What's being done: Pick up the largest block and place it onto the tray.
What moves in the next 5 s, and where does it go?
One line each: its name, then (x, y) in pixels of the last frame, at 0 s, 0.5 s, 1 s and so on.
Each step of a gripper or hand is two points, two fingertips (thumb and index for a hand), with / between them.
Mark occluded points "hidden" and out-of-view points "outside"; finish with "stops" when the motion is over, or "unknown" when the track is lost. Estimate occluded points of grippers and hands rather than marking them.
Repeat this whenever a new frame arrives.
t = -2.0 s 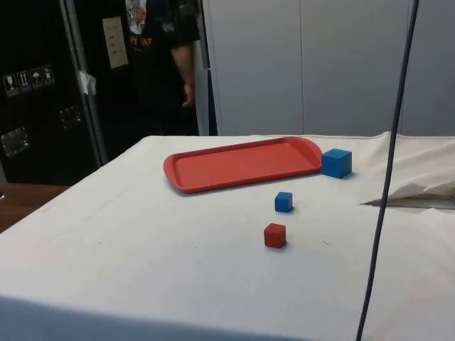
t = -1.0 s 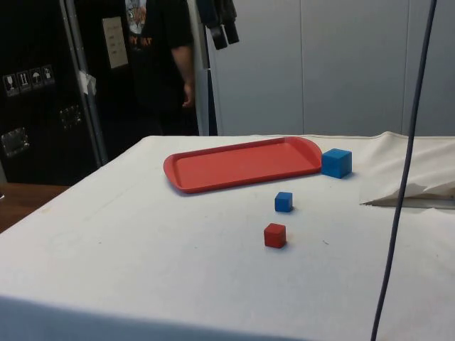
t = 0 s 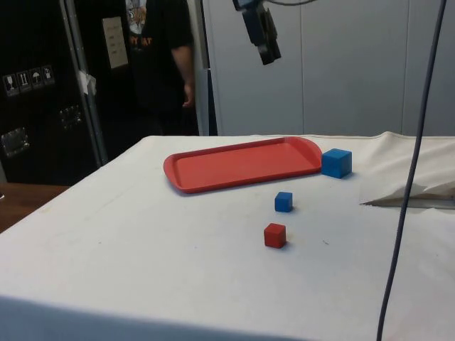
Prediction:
robot gripper: (268, 63)/(277, 58) (281, 80)/(289, 72) (287, 100)/(295, 88) (295, 111)/(302, 97) (301, 117)/(309, 102) (307, 127)/(318, 111) (313, 137)/(326, 121) (319, 148)/(335, 132) (323, 154)/(339, 139) (327, 159)/(343, 146) (332, 164)/(346, 152)

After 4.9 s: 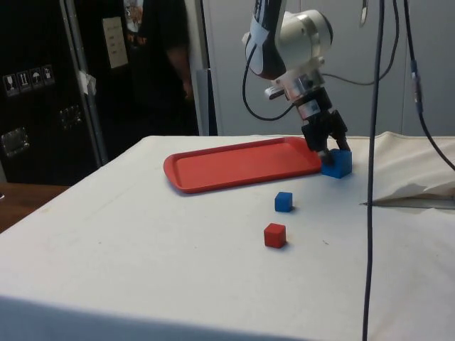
large blue block: (336, 163) (338, 162) (336, 157) (333, 145) (322, 134) (305, 122) (290, 120) (276, 119) (262, 119) (252, 122) (245, 131)
robot gripper: (331, 164)/(347, 151) (334, 164)/(343, 153) (332, 159)/(341, 148) (328, 148)/(337, 137) (318, 138)/(327, 126) (301, 126)/(310, 114) (286, 123)/(295, 111) (272, 121)/(282, 110) (257, 120)/(269, 109) (248, 124)/(259, 112) (241, 134)/(252, 122)
human hand on the left: outside outside outside (121, 96)/(116, 98) (124, 100)/(120, 104) (139, 99)/(136, 102) (142, 96)/(138, 98) (141, 91)/(137, 94) (139, 87)/(135, 90) (127, 87)/(123, 90) (126, 92)/(121, 96)

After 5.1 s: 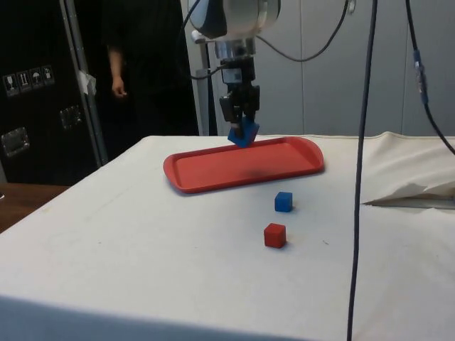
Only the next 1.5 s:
large blue block: (243, 133) (238, 145) (235, 155) (234, 160)
robot gripper: (240, 136)/(250, 124) (234, 149)/(245, 137) (228, 154)/(242, 143) (223, 149)/(241, 139)

